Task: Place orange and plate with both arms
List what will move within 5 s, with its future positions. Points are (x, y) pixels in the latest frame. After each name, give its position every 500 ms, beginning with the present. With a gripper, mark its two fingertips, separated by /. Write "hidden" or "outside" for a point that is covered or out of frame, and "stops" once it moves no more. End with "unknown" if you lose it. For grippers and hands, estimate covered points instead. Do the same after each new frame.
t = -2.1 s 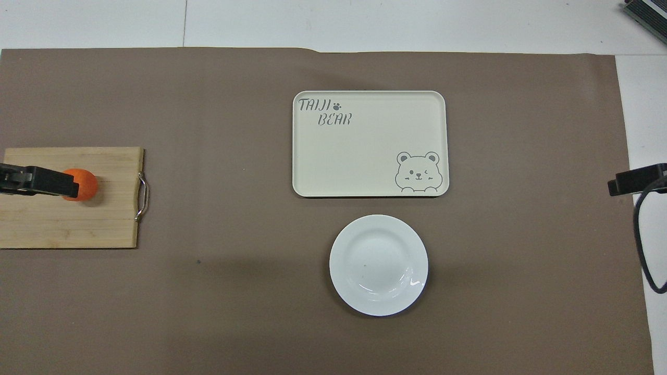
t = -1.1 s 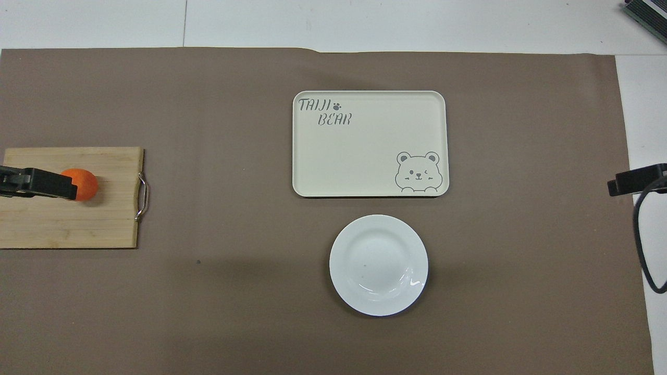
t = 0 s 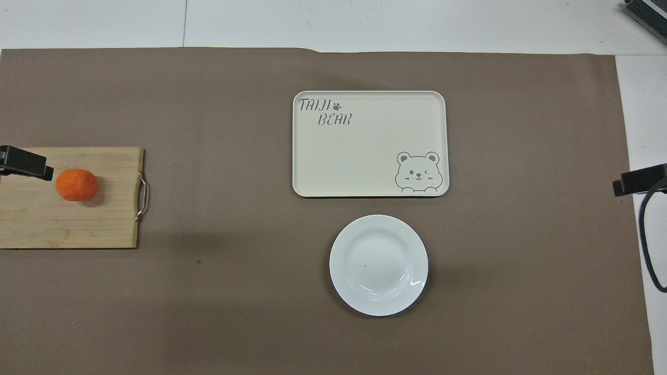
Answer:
orange: (77, 184) (77, 184) (77, 184) (77, 184) (74, 180) (57, 170) (33, 162) (29, 157) (97, 156) (196, 172) (253, 186)
robot's left gripper: (44, 173)/outside (56, 169)/(9, 167) (74, 182)/(33, 181) (96, 188)/(59, 188) (92, 189)/(64, 189) (77, 177)/(46, 178) (56, 169)/(21, 173) (54, 167)/(15, 170) (125, 164)/(86, 168) (220, 178)/(182, 183) (326, 207)/(292, 213)

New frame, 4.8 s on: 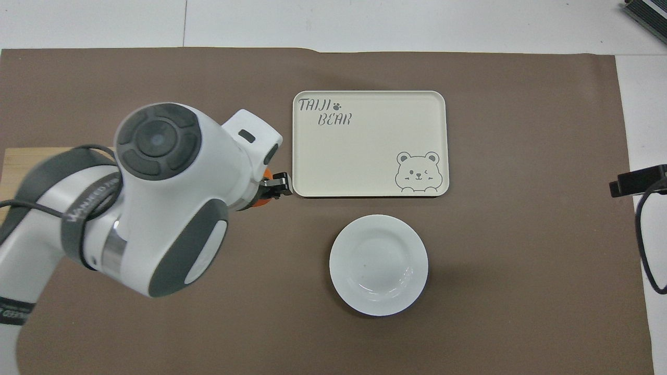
orange: (253, 186) hidden (373, 251) hidden hidden (370, 256) stops
robot's left gripper: (272, 190)/(235, 196) (365, 227)/(333, 233) (391, 254)/(362, 260) (391, 260)/(363, 266) (390, 244)/(352, 254) (355, 200)/(316, 217) (281, 164)/(240, 177) (190, 152)/(145, 158) (122, 162)/(71, 161) (87, 170)/(29, 165) (83, 170)/(25, 165)
robot's right gripper: outside/(617, 189) outside/(615, 188) outside/(610, 184) outside/(609, 183) (658, 184)/(601, 188) (605, 197)/(559, 199) (539, 215)/(505, 217) (502, 236)/(475, 238) (472, 245)/(447, 246) (453, 256)/(429, 256) (433, 262)/(411, 260)

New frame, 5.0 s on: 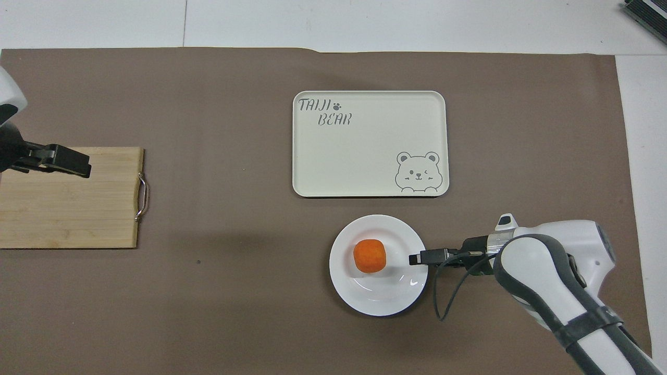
orange: (370, 256) (370, 256) (368, 256) (355, 254) (346, 255) (337, 253) (340, 242) (342, 226) (345, 185) (347, 140) (352, 132)
round white plate: (378, 265) (378, 265) (375, 265) (370, 265) (366, 259) (361, 253) (363, 242) (363, 221) (363, 179) (367, 147) (372, 144)
robot's right gripper: (433, 262)/(411, 260) (426, 262)/(404, 259) (417, 265)/(402, 262) (411, 264)/(407, 264) (409, 263)/(408, 263) (401, 254)/(400, 254) (405, 244)/(405, 244) (405, 228)/(404, 228) (404, 188)/(404, 188) (407, 151)/(406, 151) (411, 154)/(410, 153)

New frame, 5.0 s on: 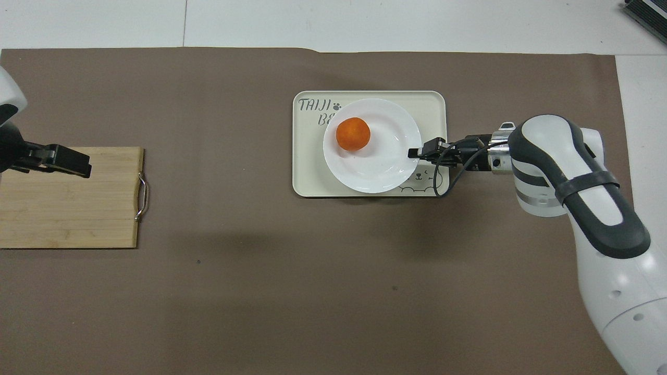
robot's right gripper: (410, 154)/(410, 154) (410, 153)/(409, 153) (410, 152)/(409, 152) (416, 155)/(407, 148) (424, 151)/(412, 143) (446, 150)/(426, 143) (491, 145)/(462, 142) (546, 154)/(509, 145) (604, 168)/(561, 159) (655, 178)/(602, 171) (658, 183)/(602, 178)

